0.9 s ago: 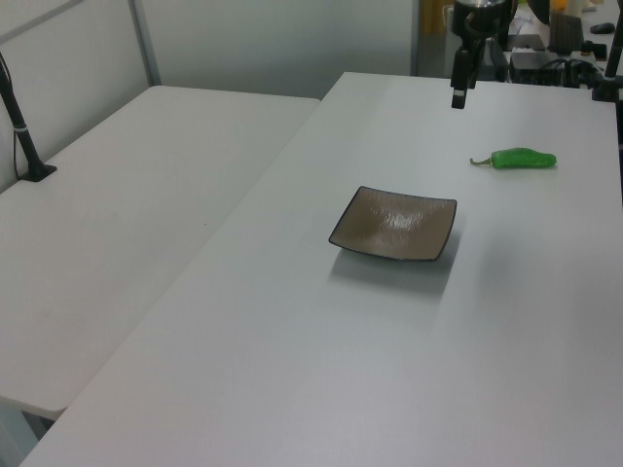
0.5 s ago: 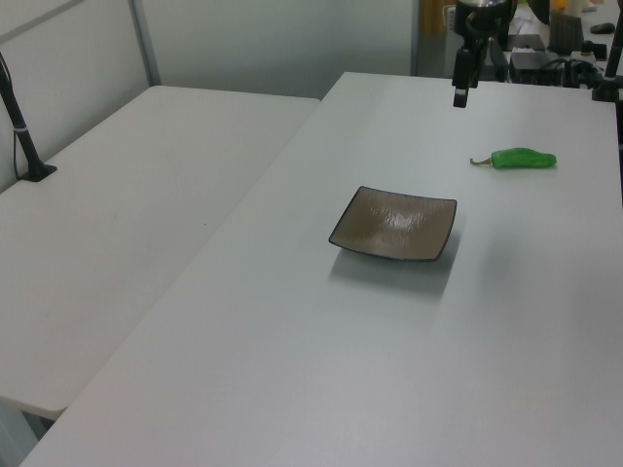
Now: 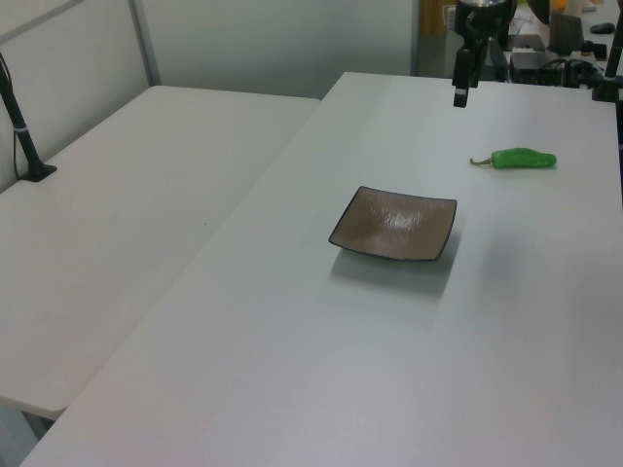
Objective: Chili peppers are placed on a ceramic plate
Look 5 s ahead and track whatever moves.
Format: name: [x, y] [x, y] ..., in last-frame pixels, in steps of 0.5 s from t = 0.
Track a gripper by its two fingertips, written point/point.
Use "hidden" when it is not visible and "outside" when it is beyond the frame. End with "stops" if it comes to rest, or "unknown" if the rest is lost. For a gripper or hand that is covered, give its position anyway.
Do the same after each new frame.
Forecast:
green chili pepper: [520, 159] [520, 159] [520, 159] [520, 159] [520, 159] [520, 159] [519, 159] [512, 152] [482, 144] [442, 147] [395, 181]
gripper: [471, 88]/[460, 106] [481, 86]/[470, 103] [494, 84]/[489, 102] [501, 93]/[497, 112] [503, 117]/[503, 137] [513, 144]/[516, 164] [518, 156]/[520, 168] [511, 150]/[513, 157] [484, 138]/[484, 145] [444, 138]/[440, 143] [396, 179]/[390, 184]

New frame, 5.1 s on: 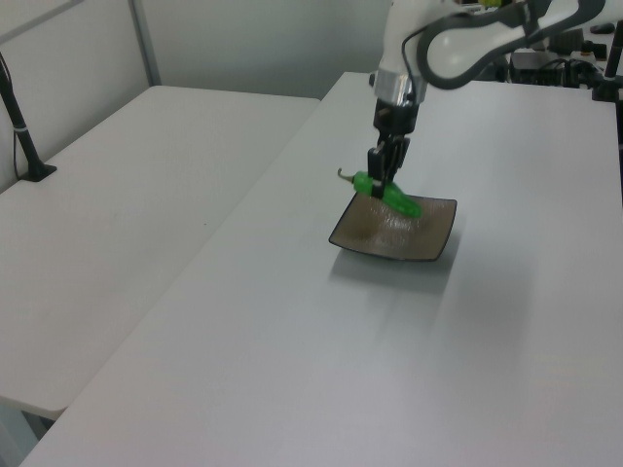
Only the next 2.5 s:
green chili pepper: [384, 193] [396, 216] stops
gripper: [386, 191]/[379, 195] [385, 186]/[365, 198] [406, 160]/[389, 175] [448, 117]/[438, 134] [462, 89]/[452, 106] [463, 103]/[454, 121]

